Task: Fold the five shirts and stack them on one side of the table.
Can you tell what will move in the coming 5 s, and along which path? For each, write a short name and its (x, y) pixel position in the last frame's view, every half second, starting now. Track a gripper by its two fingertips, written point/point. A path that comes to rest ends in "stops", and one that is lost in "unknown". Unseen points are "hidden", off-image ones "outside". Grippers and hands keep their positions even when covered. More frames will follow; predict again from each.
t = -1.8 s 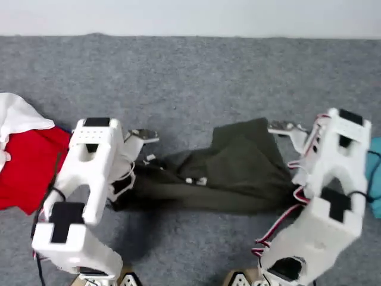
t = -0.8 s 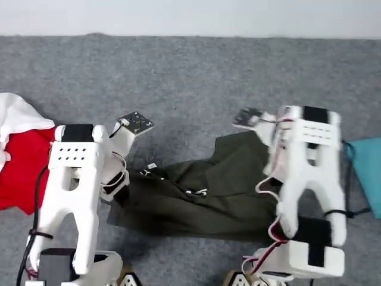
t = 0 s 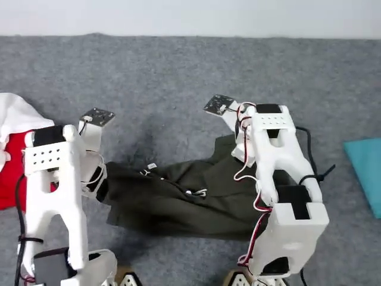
dark olive green shirt: (214, 193) (214, 193) (219, 189) (220, 187) stops
left gripper: (102, 201)/(98, 200) (104, 213)/(99, 210) (104, 213)/(99, 210) (101, 203)/(90, 199) (112, 196)/(95, 193) (131, 198)/(117, 194) (131, 184)/(124, 182) (135, 178)/(128, 176) (138, 173)/(129, 171) (135, 168)/(117, 163) (124, 153)/(104, 151)
right gripper: (250, 167)/(267, 161) (257, 165)/(264, 162) (285, 155)/(291, 153) (284, 152)/(291, 150) (286, 150)/(299, 147) (281, 160)/(297, 158) (274, 172)/(289, 172) (273, 176)/(285, 176) (273, 178)/(282, 178) stops

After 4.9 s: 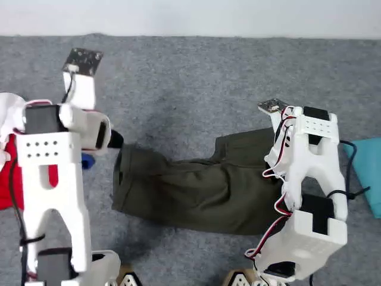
dark olive green shirt: (221, 185) (221, 185) (221, 185) (219, 186) (212, 191) (207, 194) (207, 194) (208, 193) (219, 183) stops
left gripper: (122, 145)/(102, 145) (131, 182)/(111, 176) (132, 205)/(118, 198) (124, 207)/(117, 205) (111, 214)/(105, 212) (105, 212)/(87, 204) (88, 206)/(65, 200) (78, 205)/(65, 200) (76, 205)/(65, 200) (77, 207)/(66, 202) (80, 214)/(70, 207)
right gripper: (273, 178)/(282, 178) (273, 179)/(282, 179) (272, 182)/(281, 182) (272, 185)/(280, 185) (271, 185)/(279, 185) (256, 170)/(271, 170) (242, 154)/(260, 154) (242, 145)/(250, 145) (267, 133)/(273, 133) (257, 126)/(270, 127) (254, 143)/(271, 145)

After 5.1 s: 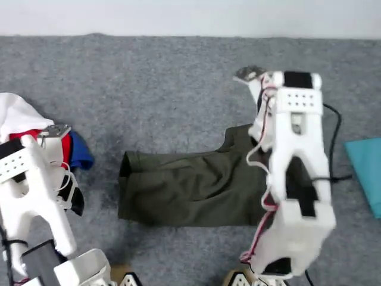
left gripper: (81, 216)/(70, 209) (81, 216)/(71, 209) (82, 216)/(71, 209) (91, 218)/(78, 210) (103, 222)/(86, 212) (132, 218)/(115, 209) (153, 217)/(138, 210) (139, 222)/(133, 219) (121, 225)/(113, 221) (131, 206)/(117, 197) (138, 182)/(121, 179)
right gripper: (254, 147)/(272, 149) (265, 201)/(282, 205) (279, 213)/(293, 219) (293, 214)/(304, 219) (306, 215)/(313, 219) (314, 213)/(320, 217) (313, 213)/(318, 217) (312, 213)/(318, 217) (312, 212)/(318, 216) (312, 205)/(322, 210) (296, 162)/(311, 167)

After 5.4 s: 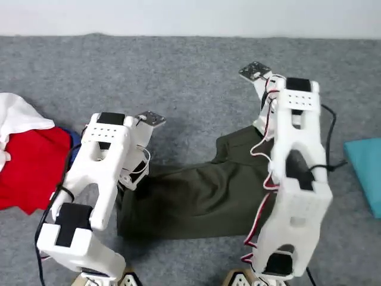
dark olive green shirt: (220, 188) (220, 188) (220, 187) (218, 191) (216, 198) (214, 204) (215, 202) (215, 202) (215, 200) (213, 195) (218, 192)
left gripper: (135, 189)/(121, 187) (134, 190)/(121, 188) (134, 191)/(121, 188) (133, 193)/(120, 190) (131, 197)/(117, 193) (130, 201)/(114, 196) (126, 198)/(108, 189) (129, 210)/(106, 200) (126, 201)/(116, 198) (127, 185)/(120, 184) (145, 181)/(138, 179)
right gripper: (261, 136)/(276, 136) (253, 135)/(262, 135) (252, 129)/(259, 129) (257, 146)/(264, 146) (264, 180)/(270, 180) (271, 214)/(277, 214) (280, 198)/(295, 200) (282, 198)/(296, 200) (286, 199)/(301, 202) (312, 205)/(326, 210) (334, 210)/(347, 217)

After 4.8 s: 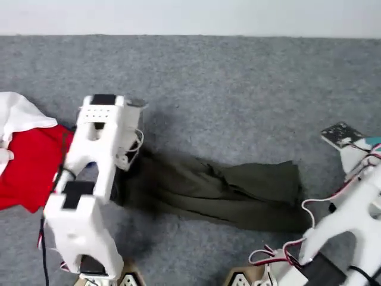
dark olive green shirt: (211, 191) (229, 194) (239, 193) (249, 191) (255, 191) (254, 191) (254, 191) (254, 195) stops
left gripper: (129, 174)/(121, 173) (170, 192)/(164, 189) (217, 195)/(211, 194) (264, 199)/(258, 199) (275, 185)/(269, 184) (232, 145)/(224, 142) (208, 149)/(196, 141) (202, 162)/(188, 151) (198, 171)/(182, 159) (195, 178)/(178, 165) (189, 180)/(176, 169)
right gripper: (331, 209)/(345, 216) (338, 211)/(351, 218) (344, 228)/(356, 235) (350, 245)/(361, 251) (339, 241)/(351, 244) (303, 204)/(319, 203) (278, 186)/(293, 183) (272, 197)/(282, 196) (272, 202)/(281, 201) (266, 197)/(276, 194) (263, 194)/(272, 191)

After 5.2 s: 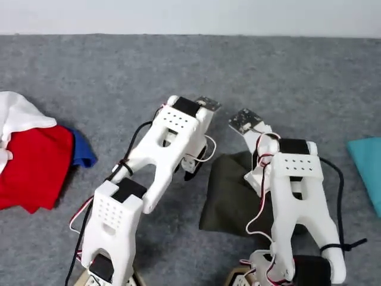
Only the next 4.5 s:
right gripper: (263, 193)/(273, 190) (262, 199)/(271, 196) (262, 201)/(271, 198) (264, 194)/(273, 191) (264, 192)/(273, 189) (263, 193)/(272, 190) (255, 195)/(264, 192) (258, 192)/(267, 189) (258, 192)/(267, 189) (261, 181)/(273, 177)

